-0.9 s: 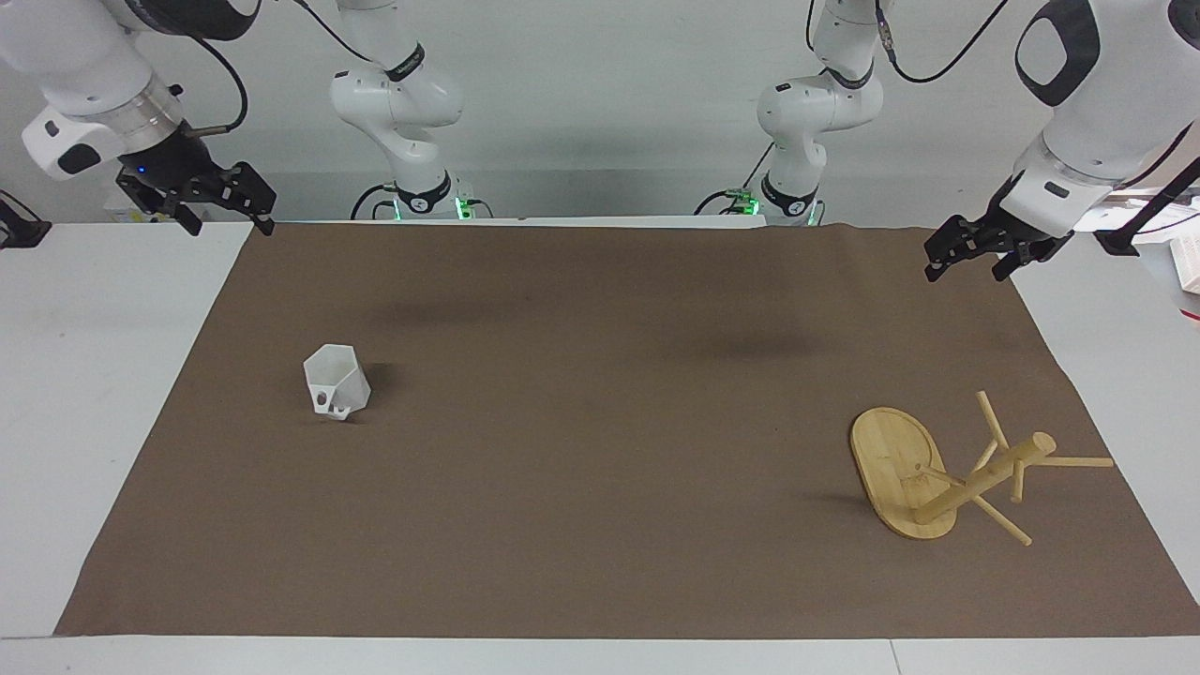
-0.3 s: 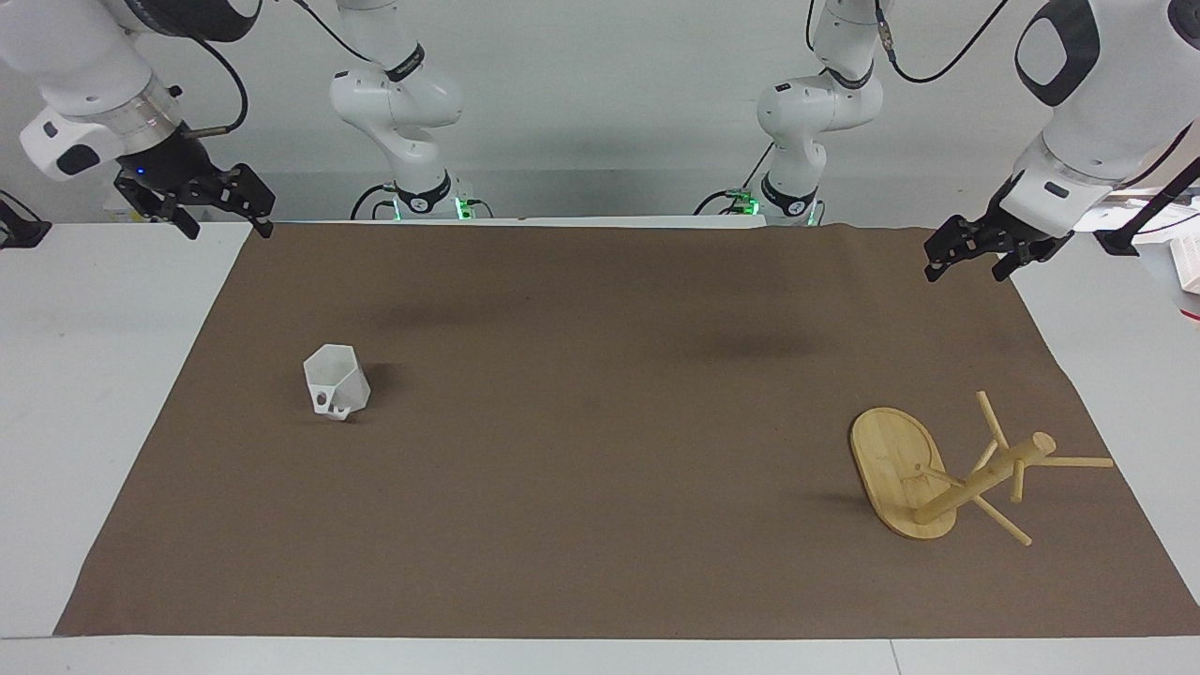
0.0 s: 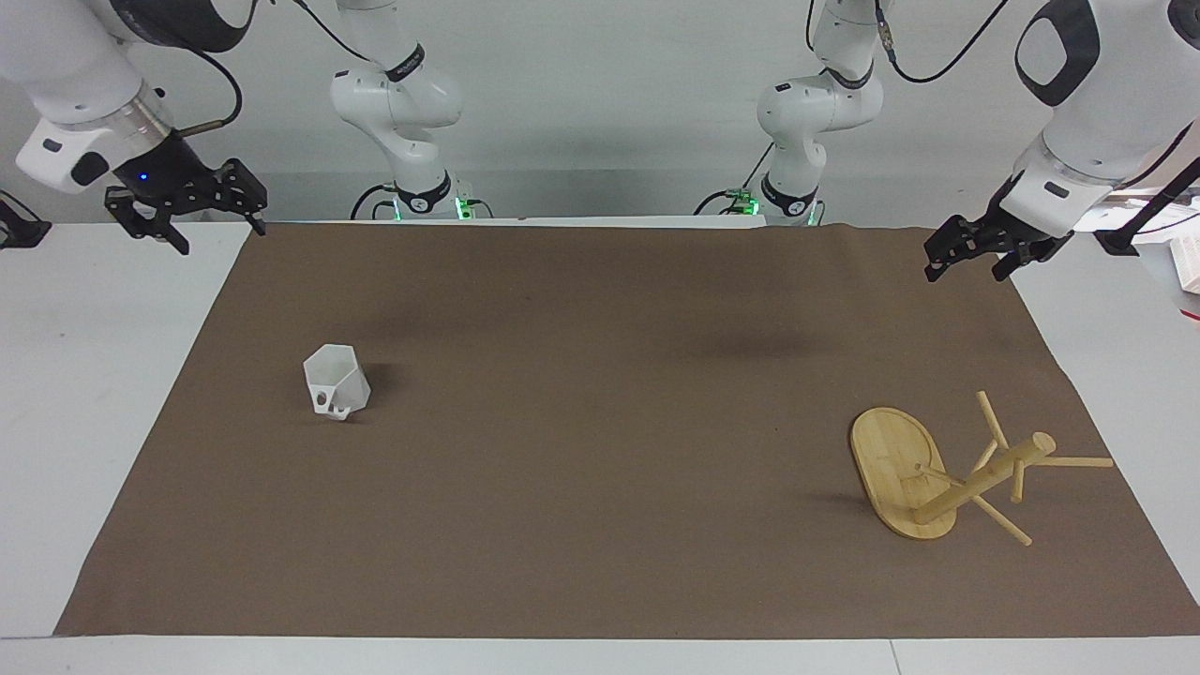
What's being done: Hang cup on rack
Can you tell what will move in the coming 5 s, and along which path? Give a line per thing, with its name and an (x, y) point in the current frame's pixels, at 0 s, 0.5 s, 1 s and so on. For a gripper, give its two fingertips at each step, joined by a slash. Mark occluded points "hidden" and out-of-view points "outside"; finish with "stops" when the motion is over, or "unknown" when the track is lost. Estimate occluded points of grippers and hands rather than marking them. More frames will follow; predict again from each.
white faceted cup: (336, 383) (336, 383) (336, 383) (336, 383) (336, 383) (336, 383) (337, 381) (338, 380) (352, 374) (430, 375) (553, 379)
robot's right gripper: (188, 249)/(259, 231) (164, 310)/(216, 265) (209, 379)/(236, 328) (280, 391)/(298, 349) (312, 404)/(329, 362) (331, 408)/(346, 366) (340, 406)/(354, 365) (349, 407)/(362, 366) (373, 401)/(381, 369) (437, 403)/(442, 364) (565, 418)/(570, 376)

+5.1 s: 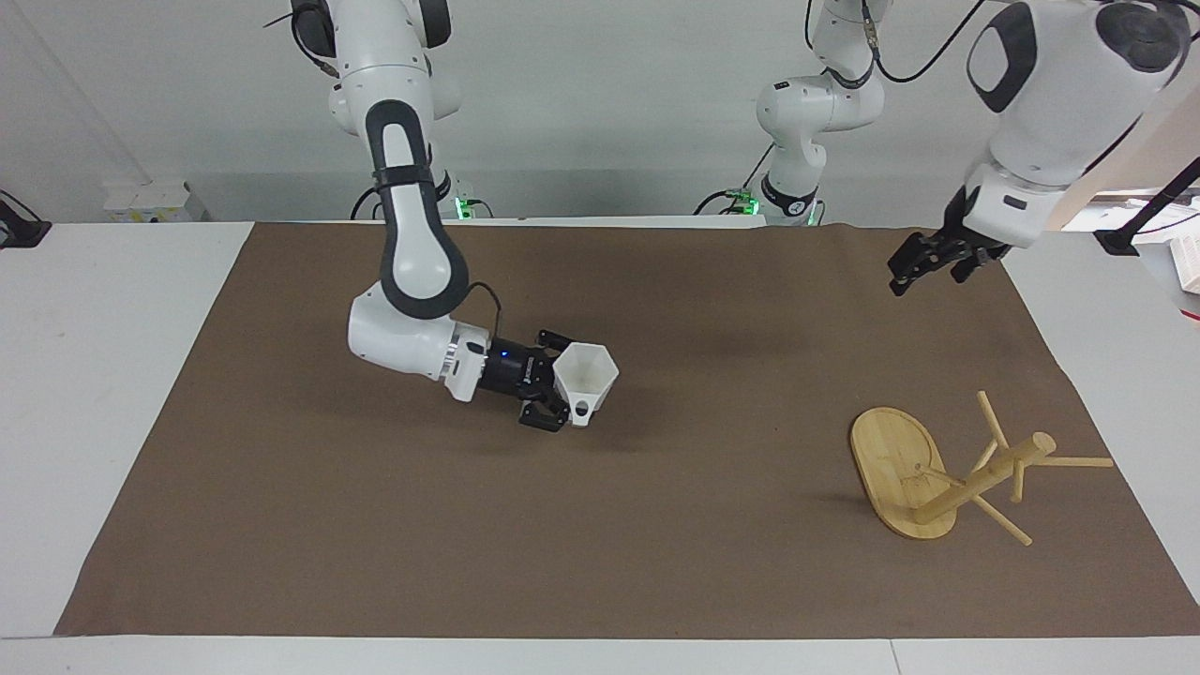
white faceted cup: (585, 381) (640, 361) (660, 352) (667, 347) (675, 351) (726, 375) (834, 417) (858, 437) (883, 456) (912, 458) (923, 497)
robot's left gripper: (906, 289)/(963, 276) (756, 298)/(815, 288) (677, 330)/(731, 318) (680, 344)/(706, 338) (692, 341)/(694, 340) (743, 358)/(745, 357) (859, 402)/(860, 401) (874, 419)/(875, 418) (901, 441)/(902, 440) (928, 440)/(928, 439) (925, 440)/(939, 422)
robot's right gripper: (592, 415)/(597, 374) (648, 396)/(654, 356) (666, 385)/(674, 346) (672, 379)/(681, 340) (674, 378)/(683, 339) (647, 373)/(660, 323) (449, 375)/(456, 323) (303, 339)/(333, 286) (245, 238)/(301, 200) (217, 225)/(283, 212) (221, 224)/(290, 220)

